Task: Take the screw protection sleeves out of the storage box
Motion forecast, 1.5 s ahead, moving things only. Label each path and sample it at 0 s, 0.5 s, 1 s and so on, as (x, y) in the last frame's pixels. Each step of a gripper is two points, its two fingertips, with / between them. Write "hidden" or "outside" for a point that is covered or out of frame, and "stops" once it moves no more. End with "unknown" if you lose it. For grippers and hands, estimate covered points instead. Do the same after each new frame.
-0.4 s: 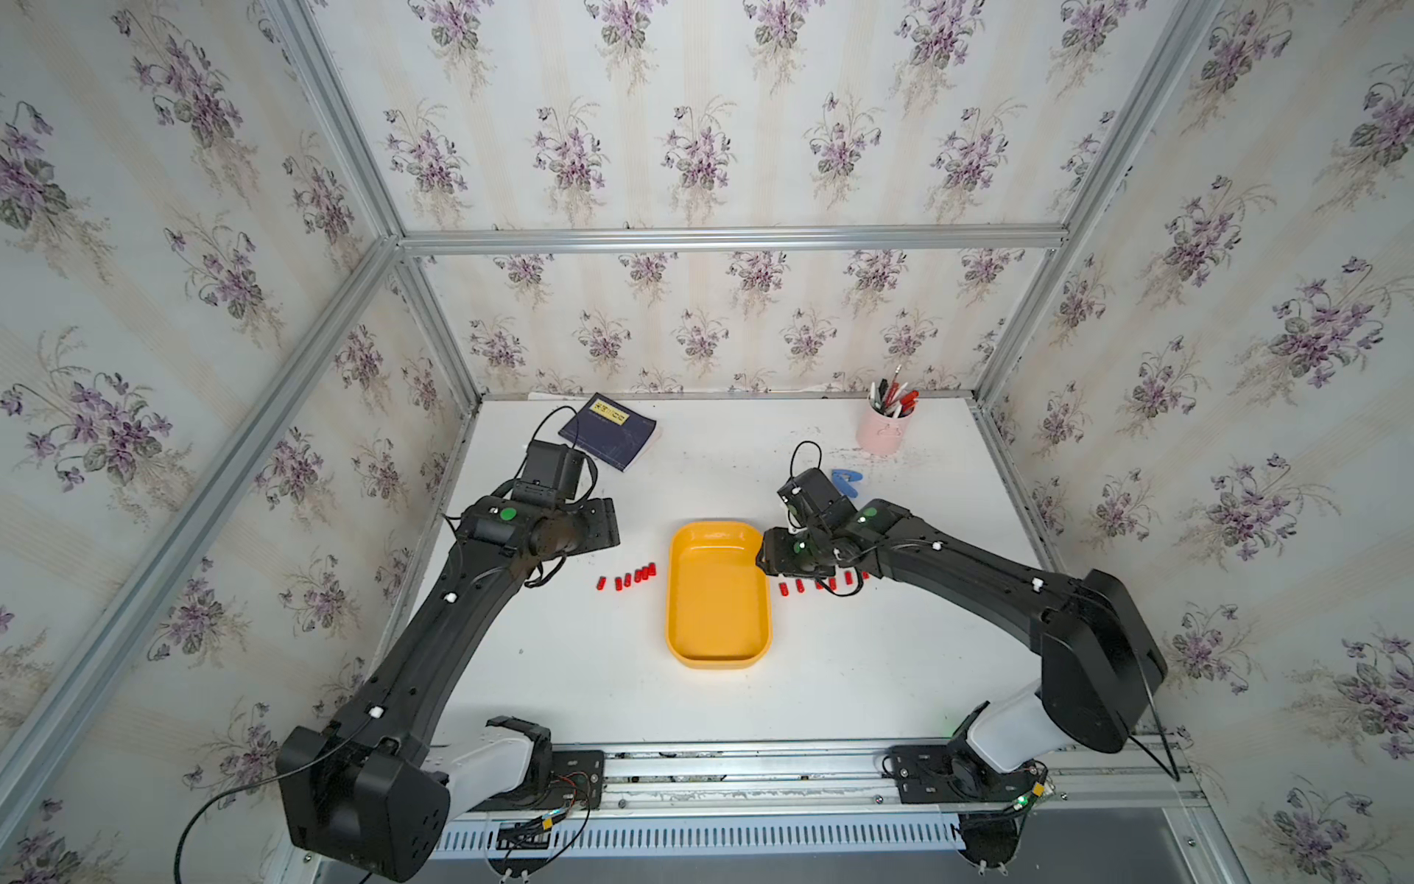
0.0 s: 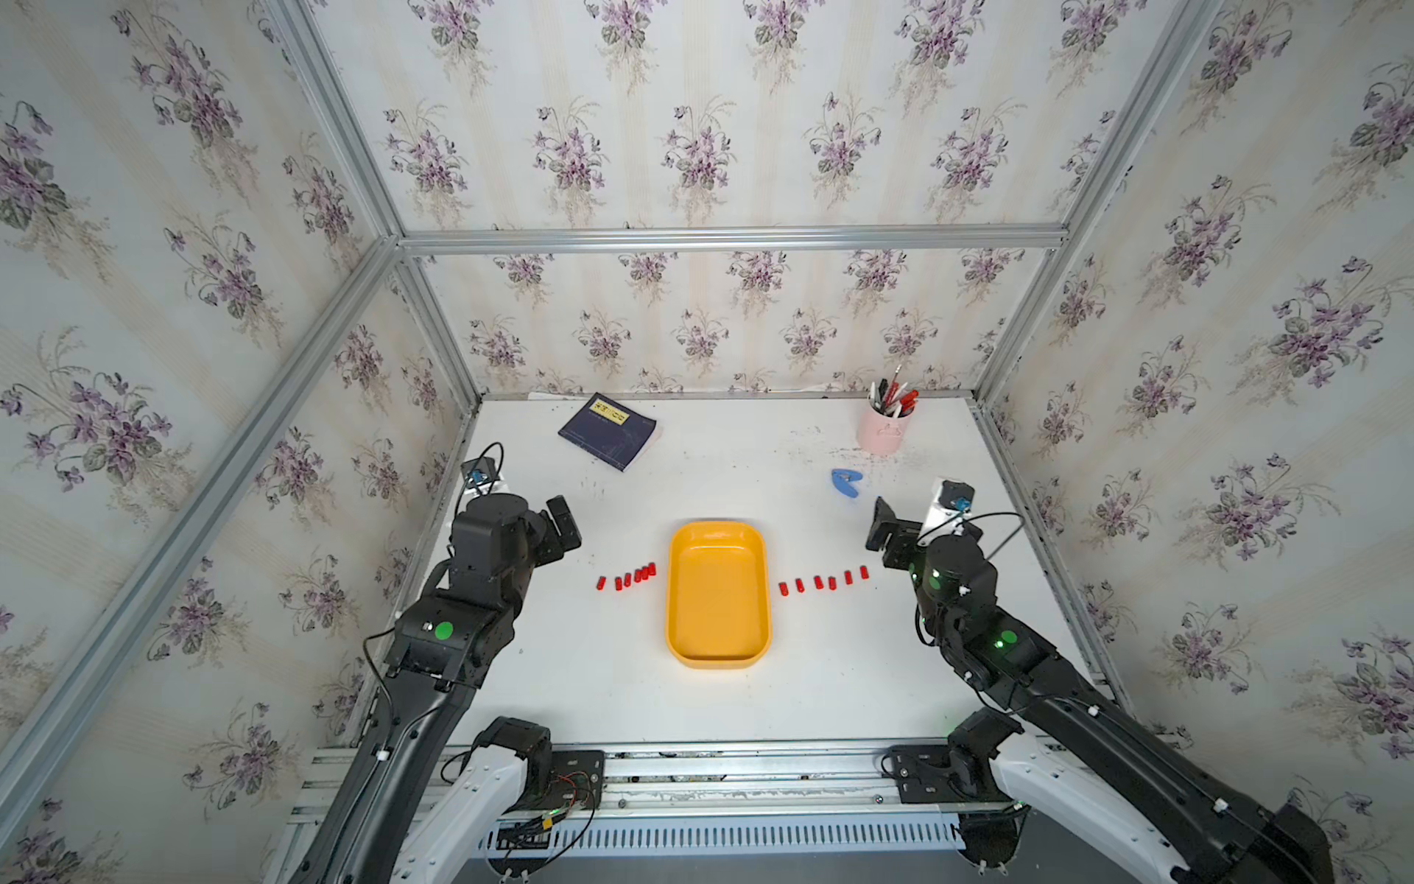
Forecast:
robot's left gripper: (500, 521)/(564, 501) (485, 541)/(546, 526) (515, 523)/(569, 518) (520, 516)/(574, 511)
robot's right gripper: (879, 500)/(940, 509) (921, 514)/(980, 530) (915, 498)/(971, 510) (912, 500)/(967, 511)

